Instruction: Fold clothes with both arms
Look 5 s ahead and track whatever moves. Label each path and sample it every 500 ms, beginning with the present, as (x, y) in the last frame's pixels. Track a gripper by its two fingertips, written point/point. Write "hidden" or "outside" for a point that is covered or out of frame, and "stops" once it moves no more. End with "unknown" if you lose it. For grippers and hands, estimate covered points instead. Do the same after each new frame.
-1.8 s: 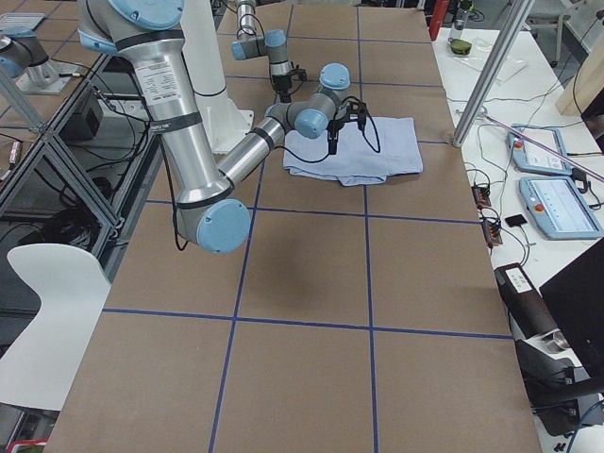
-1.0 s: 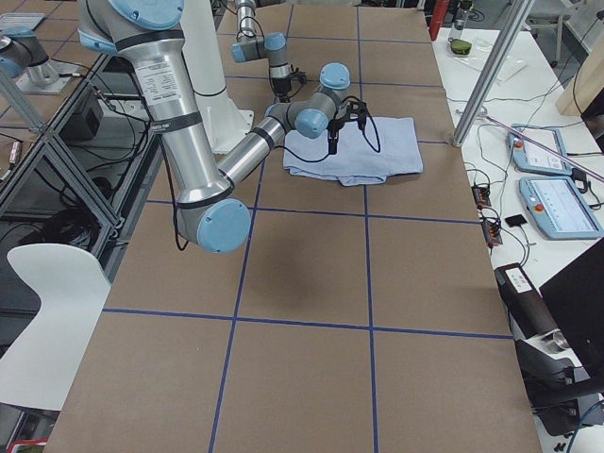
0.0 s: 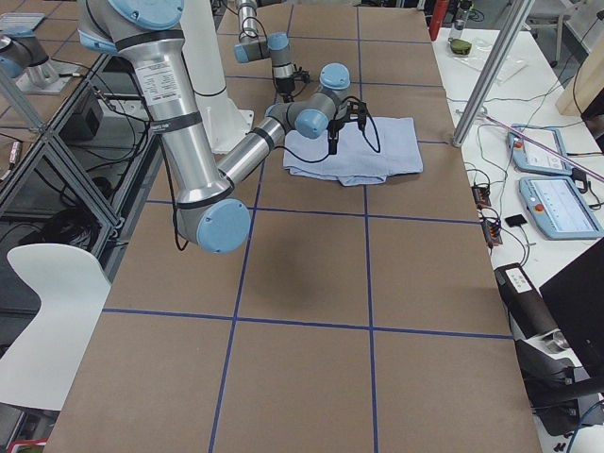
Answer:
robot's right gripper: (333, 132)/(332, 154) (333, 132)/(331, 153) (322, 129)/(316, 148) (311, 141)/(303, 157) (308, 149)/(299, 164) (306, 154)/(297, 168) (304, 157)/(296, 171) (302, 161)/(294, 174) (299, 162)/(292, 176) stops

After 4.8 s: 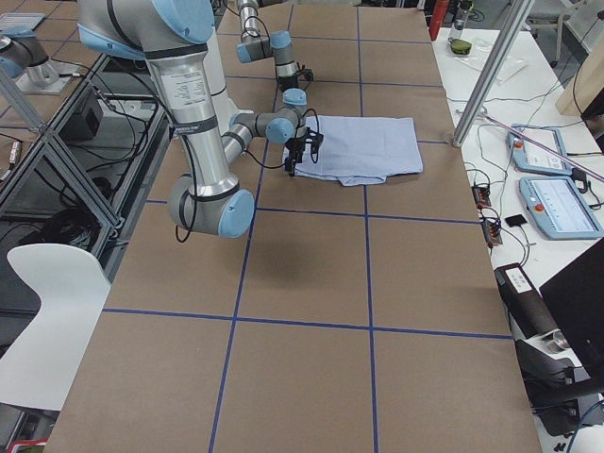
light blue shirt: (352, 149) (352, 149) (353, 148) (353, 148) (348, 145) (342, 141) (331, 139) (315, 137) (315, 138) (319, 138) (323, 139)
robot's left gripper: (295, 120)/(295, 120) (296, 120)/(296, 120) (296, 120)/(296, 120) (296, 120)/(296, 120) (297, 119)/(297, 119) (289, 107)/(289, 107) (279, 87)/(279, 87) (267, 72)/(267, 72) (266, 74)/(266, 74) (287, 75)/(287, 75) (312, 87)/(312, 87)
robot's right gripper: (298, 164)/(292, 176) (298, 164)/(292, 174) (298, 165)/(294, 172) (298, 166)/(296, 169) (299, 158)/(299, 159) (293, 145)/(292, 146) (276, 125)/(275, 125) (262, 111)/(262, 112) (275, 121)/(274, 122) (299, 128)/(298, 129) (322, 132)/(322, 133)

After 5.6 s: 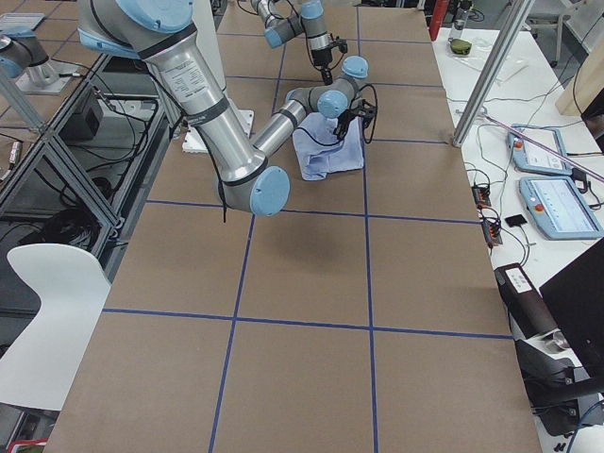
robot's left gripper: (330, 96)/(330, 96) (341, 104)/(341, 104) (348, 109)/(348, 110) (355, 103)/(357, 105) (363, 86)/(368, 91) (369, 70)/(372, 77) (368, 60)/(371, 66) (366, 59)/(368, 65) (365, 58)/(367, 64) (367, 50)/(369, 57) (368, 24)/(367, 30)
robot's right gripper: (340, 139)/(339, 139) (350, 145)/(349, 146) (354, 149)/(353, 149) (363, 143)/(357, 153) (363, 122)/(356, 140) (336, 115)/(332, 132) (336, 119)/(335, 134) (352, 127)/(353, 140) (374, 132)/(377, 146) (387, 122)/(390, 137) (397, 125)/(402, 142)

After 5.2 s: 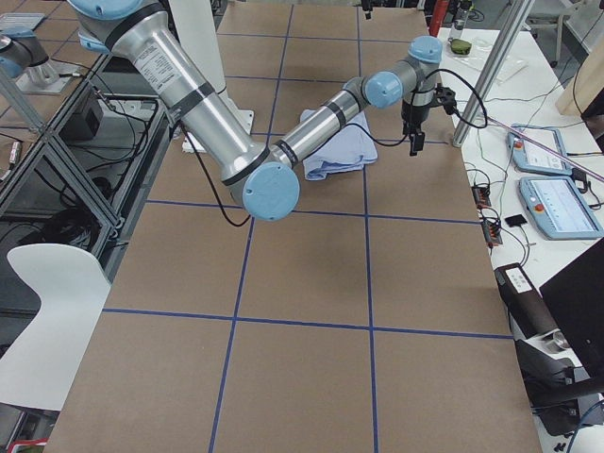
robot's left gripper: (370, 12)/(368, 19) outside outside outside outside outside outside outside/(333, 3) outside stops
robot's right gripper: (406, 136)/(413, 156) (415, 181)/(427, 206) (390, 231)/(401, 260) (363, 256)/(370, 288) (343, 276)/(346, 309) (331, 285)/(333, 319) (328, 292)/(328, 325) (329, 292)/(329, 325) (330, 288)/(330, 322) stops

